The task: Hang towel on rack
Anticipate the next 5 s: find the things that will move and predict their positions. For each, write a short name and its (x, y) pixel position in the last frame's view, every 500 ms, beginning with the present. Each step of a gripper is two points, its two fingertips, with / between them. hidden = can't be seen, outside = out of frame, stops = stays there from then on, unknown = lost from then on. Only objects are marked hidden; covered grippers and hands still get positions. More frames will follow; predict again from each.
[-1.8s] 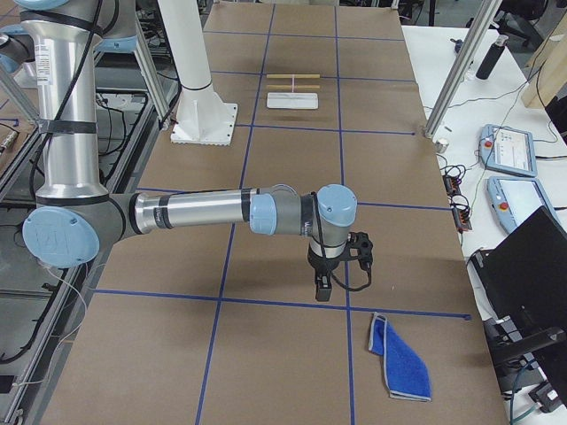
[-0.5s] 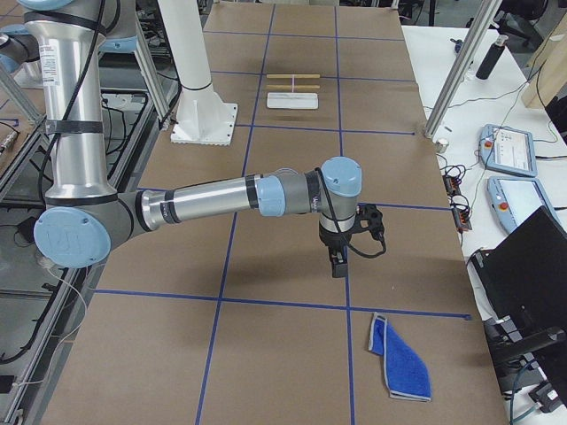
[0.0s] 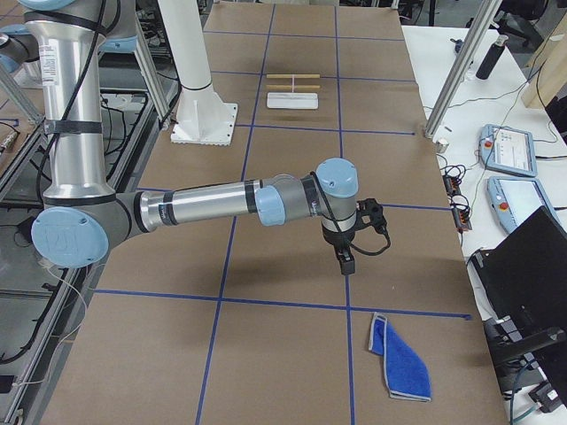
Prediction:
blue towel: (400, 361) (400, 361) (400, 361) (400, 361) (400, 361) (400, 361) (400, 360) (400, 357) (387, 316) (366, 251) (346, 186)
robot's right gripper: (335, 244)/(346, 272) (351, 276)/(364, 304) (376, 297)/(392, 323) (377, 311)/(395, 336) (375, 318)/(393, 341) (379, 321)/(394, 341) (381, 325)/(392, 339) (390, 330)/(390, 331) (401, 314)/(402, 315) (400, 244)/(400, 245) (361, 167)/(361, 168)

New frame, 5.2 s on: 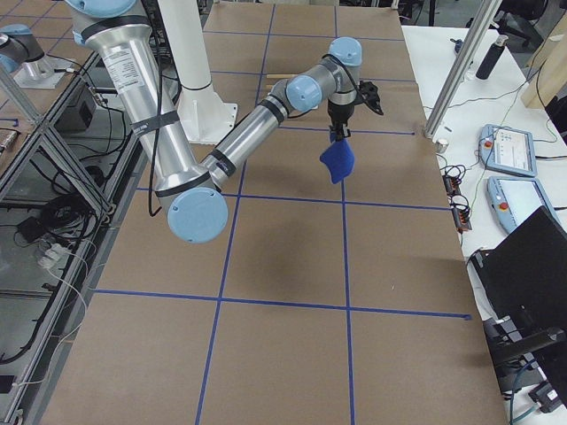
blue towel: (338, 159) (316, 138) (304, 122) (308, 116) (312, 109) (315, 105) (318, 102) (321, 98) (323, 96) stops
robot's left gripper: outside (335, 5)/(338, 4) (336, 31)/(339, 27) (317, 62)/(331, 56) (309, 76)/(326, 71) (309, 79)/(327, 74) (311, 82)/(329, 77) (317, 83)/(327, 80) stops
robot's right gripper: (343, 145)/(343, 145) (310, 115)/(310, 115) (295, 99)/(296, 100) (292, 89)/(292, 90) (300, 89)/(301, 89) (312, 86)/(312, 87) (315, 83)/(316, 83) (316, 81)/(317, 82) (319, 78)/(319, 79) stops

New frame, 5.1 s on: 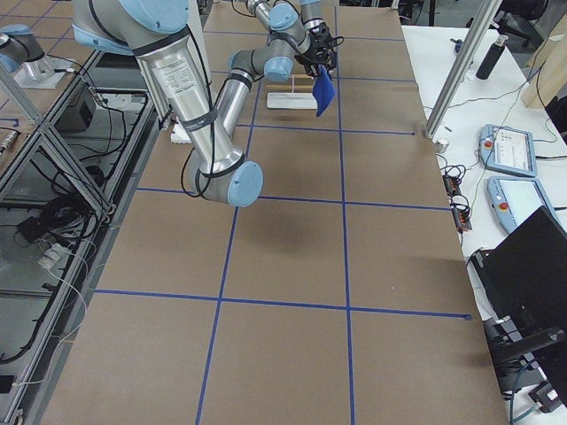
blue towel: (323, 91) (323, 92) (323, 93) (322, 95) (322, 100) (322, 105) (316, 100) (307, 92) (304, 88) (305, 85) (307, 82)
robot's left gripper: (318, 86)/(330, 81) (320, 85)/(329, 82) (321, 84)/(328, 82) (325, 83)/(325, 83) (324, 82)/(325, 82) (324, 80)/(324, 80) (322, 77)/(323, 77) (315, 68)/(315, 68) (312, 62)/(312, 62) (311, 60)/(311, 60) (315, 53)/(315, 53)
robot's right gripper: (319, 74)/(319, 75) (319, 75)/(319, 76) (318, 76)/(319, 77) (318, 77)/(319, 77) (318, 78)/(319, 80) (315, 79)/(321, 93) (318, 90)/(324, 108) (337, 107)/(341, 126) (353, 147)/(361, 164) (362, 174)/(374, 191) (363, 177)/(375, 194)

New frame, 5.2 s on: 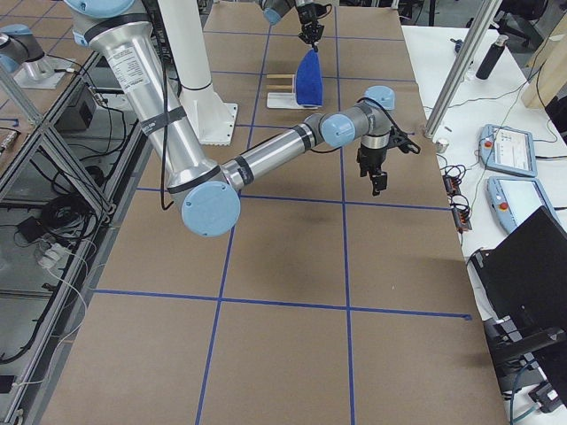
robot's left gripper: (316, 52)/(316, 52) (317, 58)/(317, 58) (315, 63)/(321, 62) (316, 57)/(326, 56) (332, 36)/(336, 42) (337, 9)/(335, 20) outside/(317, 7) outside outside stops
robot's right gripper: (363, 177)/(375, 194) (365, 184)/(377, 202) (365, 209)/(374, 231) (346, 246)/(352, 272) (324, 260)/(329, 289) (314, 265)/(319, 293) (314, 263)/(318, 292) (314, 260)/(318, 289) (316, 254)/(321, 283) stops

